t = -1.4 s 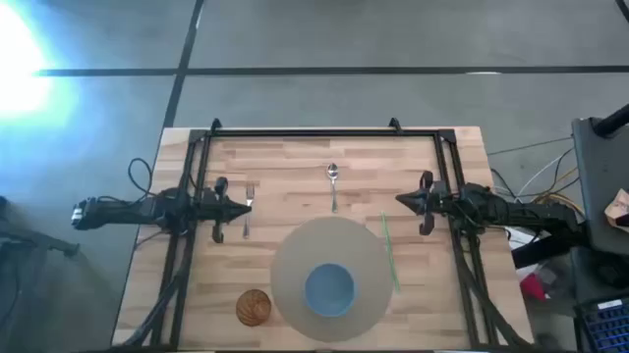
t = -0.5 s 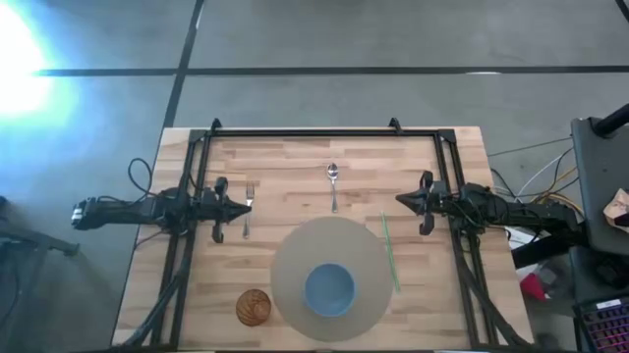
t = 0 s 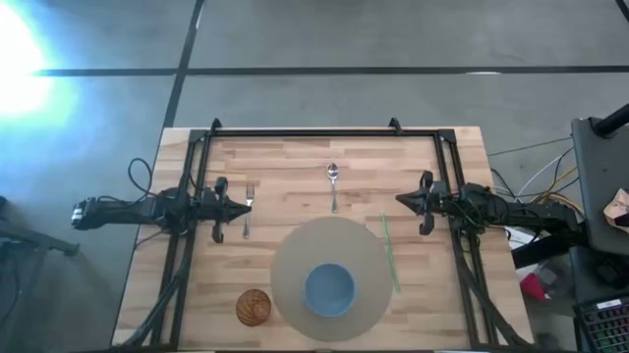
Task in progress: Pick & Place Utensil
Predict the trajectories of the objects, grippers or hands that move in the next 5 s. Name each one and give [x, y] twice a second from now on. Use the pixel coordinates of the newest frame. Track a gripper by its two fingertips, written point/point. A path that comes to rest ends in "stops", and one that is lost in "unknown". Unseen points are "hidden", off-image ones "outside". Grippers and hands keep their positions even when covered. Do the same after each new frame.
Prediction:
robot's right gripper: [395, 198]/[395, 198] [395, 198]/[395, 198] [395, 198]/[395, 198] [395, 198]/[395, 198] [395, 198]/[395, 198] [402, 189]/[402, 189] [411, 185]/[409, 180] [403, 191]/[397, 183] [371, 205]/[369, 198] [359, 235]/[358, 227] [350, 260]/[349, 252]

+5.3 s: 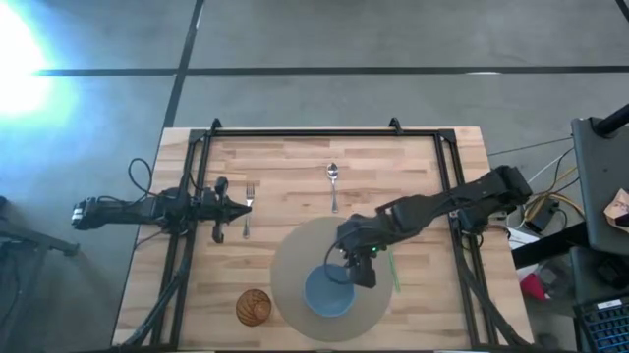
blue bowl: [329, 289] [329, 289] [329, 289] [329, 290] [335, 293] [336, 280] [332, 247] [336, 245] [334, 261] stops
robot's right gripper: [345, 268]/[345, 260] [344, 269]/[344, 261] [342, 271]/[343, 264] [340, 274]/[341, 266] [341, 271]/[341, 270] [339, 256]/[339, 256] [341, 219]/[341, 219] [351, 230]/[351, 230] [341, 242]/[341, 242] stops

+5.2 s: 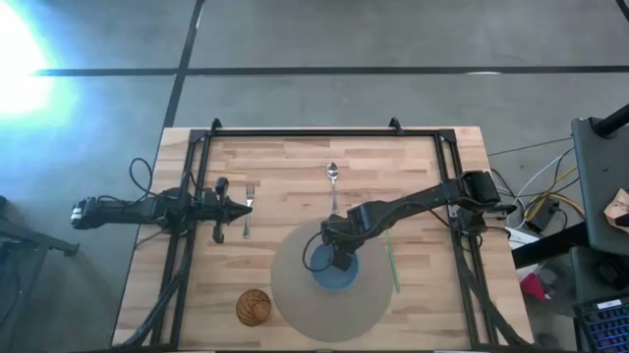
robot's left gripper: [252, 212]/[252, 212] [252, 212]/[252, 212] [252, 211]/[252, 211] [252, 203]/[253, 210] [249, 198]/[247, 212] [249, 208]/[246, 221] [254, 228]/[250, 242] [249, 248]/[244, 263] [245, 267]/[241, 284] [250, 281]/[245, 298] [254, 280]/[250, 296]
robot's right gripper: [344, 246]/[344, 246] [343, 247]/[345, 245] [342, 249]/[345, 242] [342, 239]/[346, 233] [350, 213]/[353, 206] [358, 211]/[361, 204] [361, 206]/[364, 201] stops

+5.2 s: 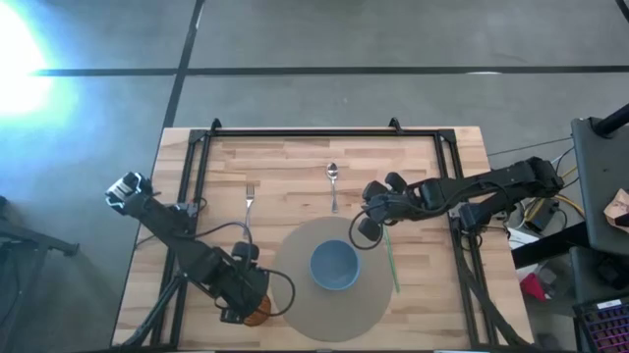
amber drinking glass: [254, 308] [251, 307] [248, 299] [257, 261] [270, 206] [272, 197] [272, 204] [271, 211] stops
robot's left gripper: [255, 280]/[251, 297] [253, 287]/[252, 291] [253, 288]/[253, 288] [261, 240]/[261, 240] [264, 185]/[265, 186] [264, 177]/[264, 177] [269, 187]/[269, 187] [267, 197]/[267, 197] stops

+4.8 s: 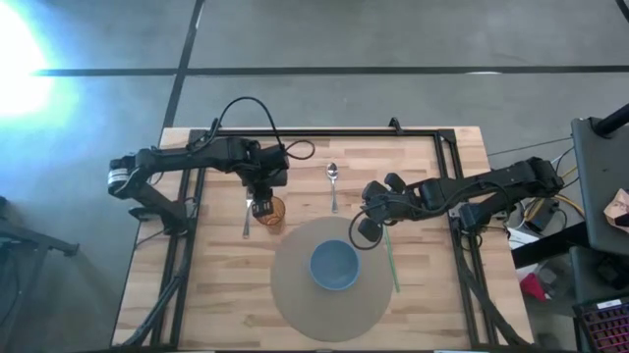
robot's left gripper: [269, 198]/[269, 198] [269, 197]/[269, 198] [269, 194]/[270, 202] [268, 188]/[269, 199] [265, 179]/[266, 190] [262, 186]/[262, 198] [265, 211]/[263, 223] [266, 233]/[262, 246] [263, 243]/[259, 255] stops
robot's right gripper: [362, 207]/[363, 205] [362, 207]/[363, 205] [362, 207]/[363, 205] [362, 212]/[364, 209] [368, 232]/[369, 229] [373, 253]/[374, 251] [383, 250]/[386, 248] [391, 249]/[393, 247] [393, 247]/[398, 244] [384, 244]/[391, 241] [382, 241]/[388, 238]

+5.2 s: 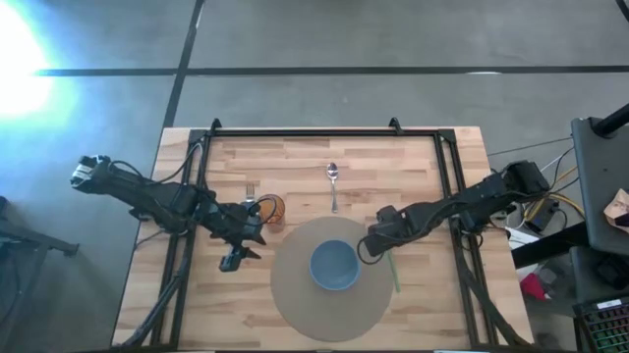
green straw: [390, 252] [390, 252] [392, 250] [393, 249] [388, 240] [371, 224] [351, 225] [332, 234] [324, 244] [315, 247] [310, 248]
robot's left gripper: [264, 245]/[260, 257] [264, 245]/[260, 257] [264, 244]/[260, 257] [264, 244]/[260, 257] [265, 245]/[262, 257] [273, 245]/[268, 258] [287, 237]/[283, 251] [295, 237]/[291, 251] [297, 227]/[294, 242] [296, 220]/[294, 235] [296, 218]/[294, 231]
robot's right gripper: [383, 243]/[389, 240] [385, 246]/[391, 243] [388, 243]/[390, 242] [391, 240]/[391, 240] [383, 235]/[383, 235] [368, 214]/[368, 214] [343, 220]/[343, 220] [325, 228]/[325, 228] [315, 236]/[315, 236] [304, 237]/[304, 237] [296, 236]/[296, 236]

